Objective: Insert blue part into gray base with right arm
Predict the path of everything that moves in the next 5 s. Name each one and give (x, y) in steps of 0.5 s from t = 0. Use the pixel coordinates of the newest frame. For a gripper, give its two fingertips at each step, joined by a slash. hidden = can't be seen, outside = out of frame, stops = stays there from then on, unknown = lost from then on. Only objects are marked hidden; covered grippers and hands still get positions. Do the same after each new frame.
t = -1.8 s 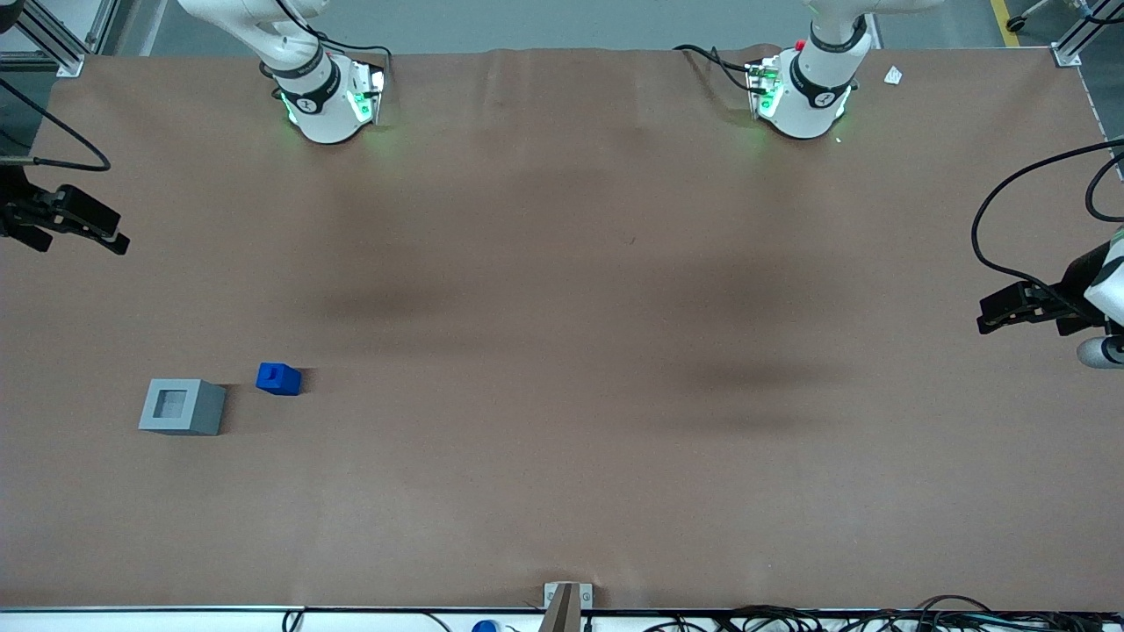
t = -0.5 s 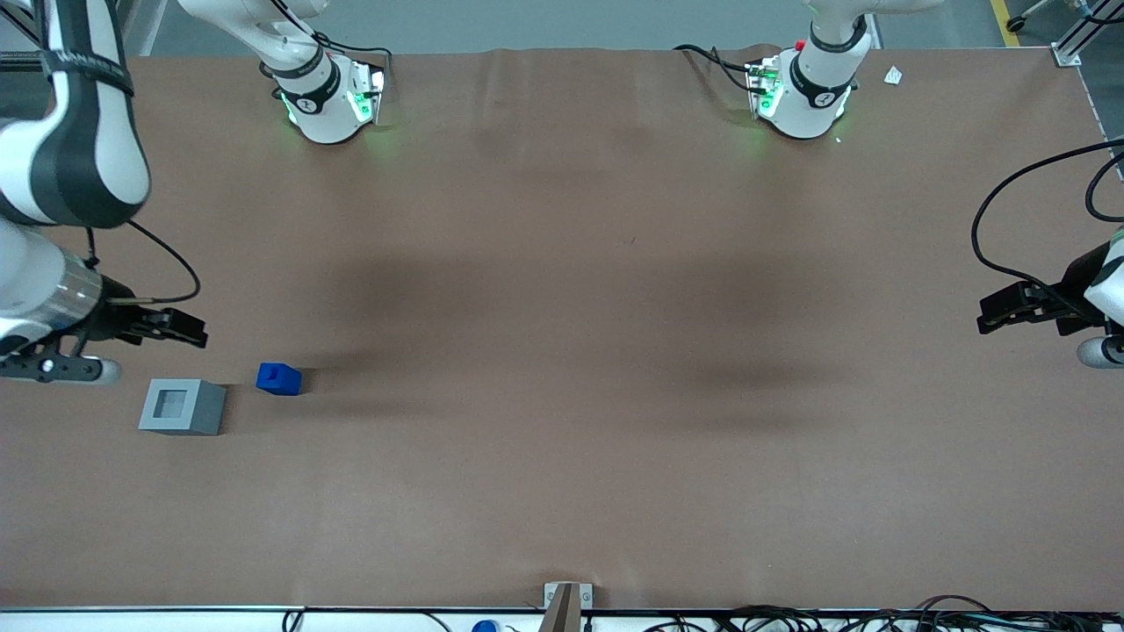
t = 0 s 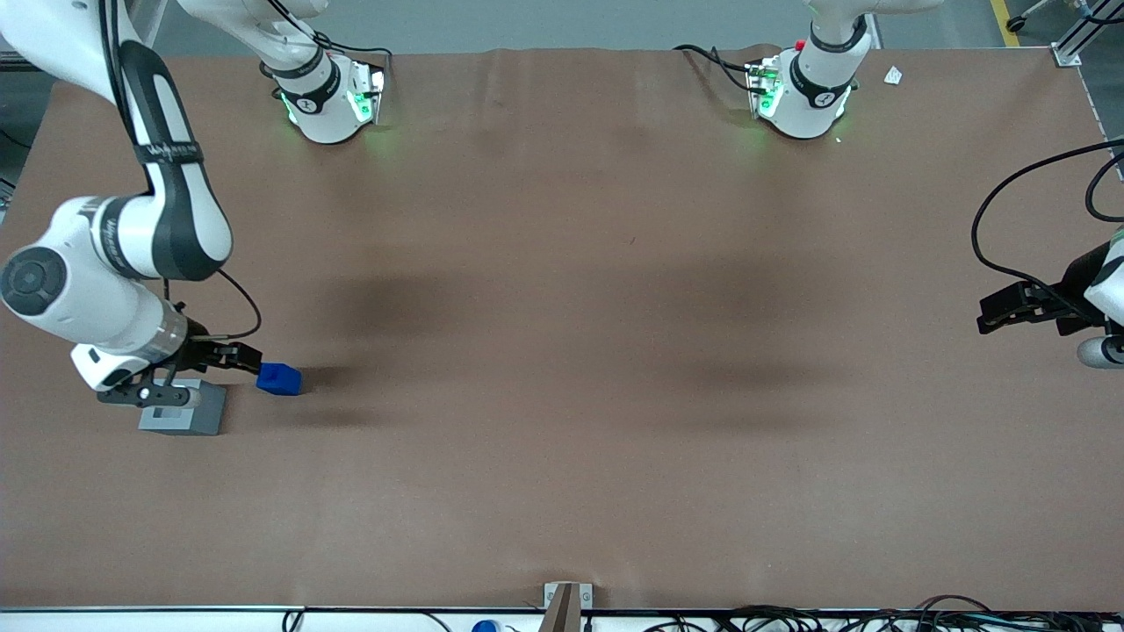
blue block part: (278, 379) (278, 379) (278, 379) (278, 379) (261, 382) (201, 390) (160, 391) (155, 393) stops
gripper: (209, 368)/(258, 369) (242, 380)/(286, 381) (251, 381)/(291, 382) (264, 380)/(295, 381) (259, 381)/(283, 382) (183, 389)/(210, 392) (139, 390)/(167, 391) (140, 393)/(167, 395) stops

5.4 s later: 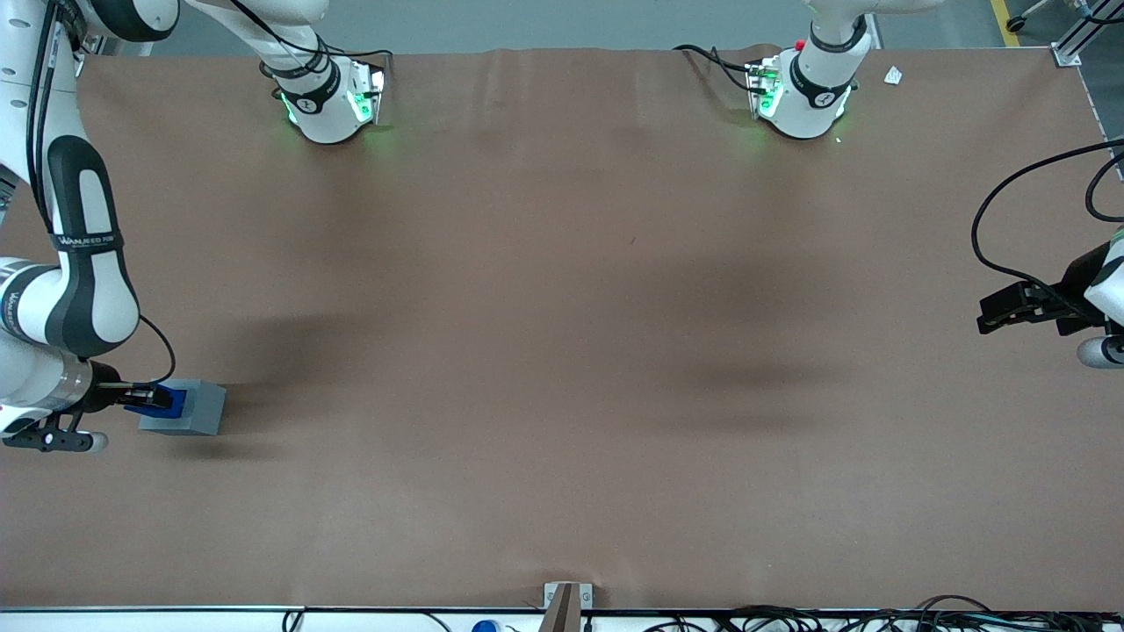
gripper: (143, 401)/(169, 403) (145, 402)/(171, 403) (145, 402)/(171, 403) (144, 403)/(171, 404) (143, 405)/(170, 406) (143, 405)/(169, 406) (143, 403)/(170, 404) (147, 400)/(173, 401) (149, 400)/(176, 401) (135, 400)/(181, 401) (100, 392)/(155, 392)

